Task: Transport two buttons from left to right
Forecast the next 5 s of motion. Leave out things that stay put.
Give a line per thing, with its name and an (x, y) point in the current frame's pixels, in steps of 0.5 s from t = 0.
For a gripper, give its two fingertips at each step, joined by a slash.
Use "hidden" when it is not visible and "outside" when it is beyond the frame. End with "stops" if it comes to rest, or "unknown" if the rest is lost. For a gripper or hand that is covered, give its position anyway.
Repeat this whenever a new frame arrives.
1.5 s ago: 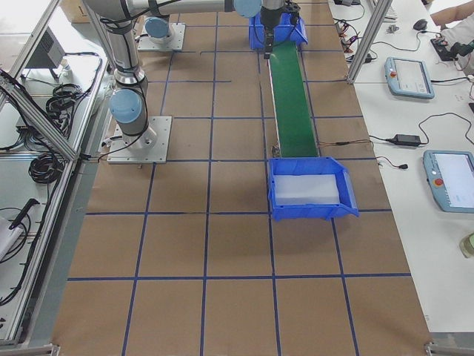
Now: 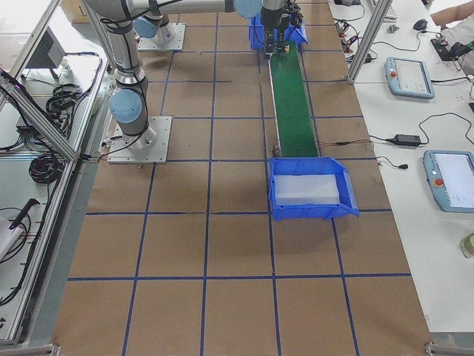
yellow-capped push button: (281, 49) (281, 52) (281, 54) (281, 56) (282, 57) (282, 59) (283, 61) (283, 63) (283, 64) (284, 66) (284, 68)

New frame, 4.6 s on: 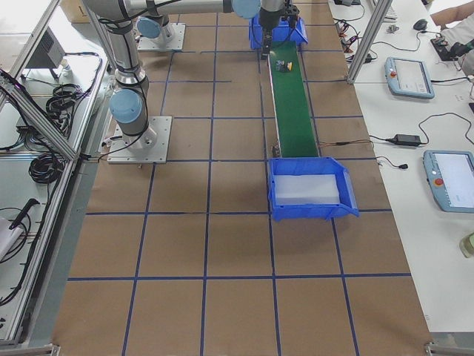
yellow-capped push button: (284, 66) (284, 68) (284, 70) (284, 72) (285, 73) (285, 75) (285, 76) (286, 78) (286, 80) stops
red-capped push button: hidden hidden (284, 42) (284, 46) (284, 49) (284, 50) (285, 52) (285, 53) (285, 55) stops

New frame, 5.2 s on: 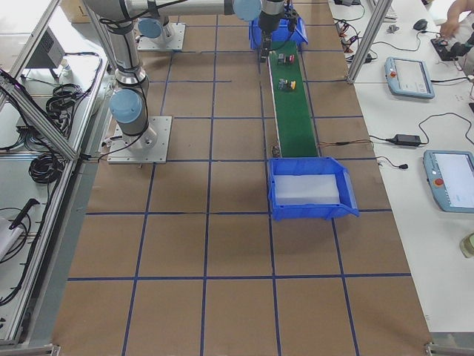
yellow-capped push button: (287, 85) (287, 87) (287, 88) (287, 90) (288, 92) (288, 94) (288, 96) (289, 97) (289, 99) stops
left gripper: (264, 62)/(264, 58) (264, 62)/(264, 58) (264, 63)/(264, 58) (264, 63)/(264, 59) (264, 63)/(264, 59) (267, 67)/(267, 62) (276, 79)/(276, 74) (286, 92)/(285, 85) (292, 101)/(292, 94) (292, 104)/(291, 98) (291, 106)/(291, 101)

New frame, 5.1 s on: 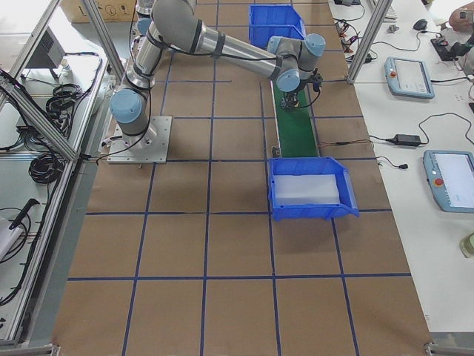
yellow-capped push button: (290, 102) (296, 110) (302, 118) (305, 133) (305, 155) (304, 168) (301, 175) (298, 181) stops
red-capped push button: hidden hidden hidden hidden (290, 82) (290, 83) (291, 85) (291, 87) (291, 89) stops
left gripper: (291, 106)/(291, 102) (297, 114)/(297, 110) (303, 122)/(303, 118) (306, 138)/(306, 133) (306, 160)/(306, 155) (306, 175)/(306, 168) (306, 183)/(305, 175) (306, 191)/(304, 181) (305, 160)/(301, 149) (305, 122)/(297, 108) (303, 97)/(294, 83)

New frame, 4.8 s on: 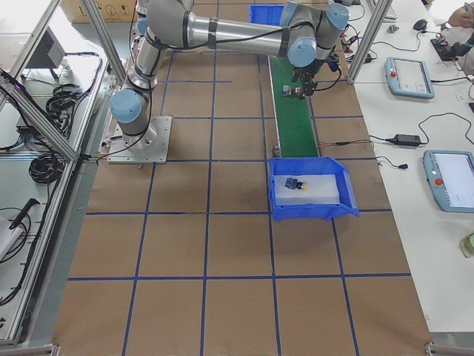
red-capped push button: (292, 91) (292, 93) (292, 95) (296, 94) (304, 93) (320, 111) (319, 144) (319, 171) (317, 185) (317, 189) (318, 189)
left gripper: (304, 96)/(295, 81) (300, 98)/(294, 87) (295, 100)/(292, 92) (296, 99)/(295, 94) (303, 98)/(302, 93) (319, 115)/(318, 110) (319, 149)/(318, 144) (319, 176)/(318, 170) (317, 190)/(316, 184) (316, 194)/(315, 188) (316, 194)/(315, 188)

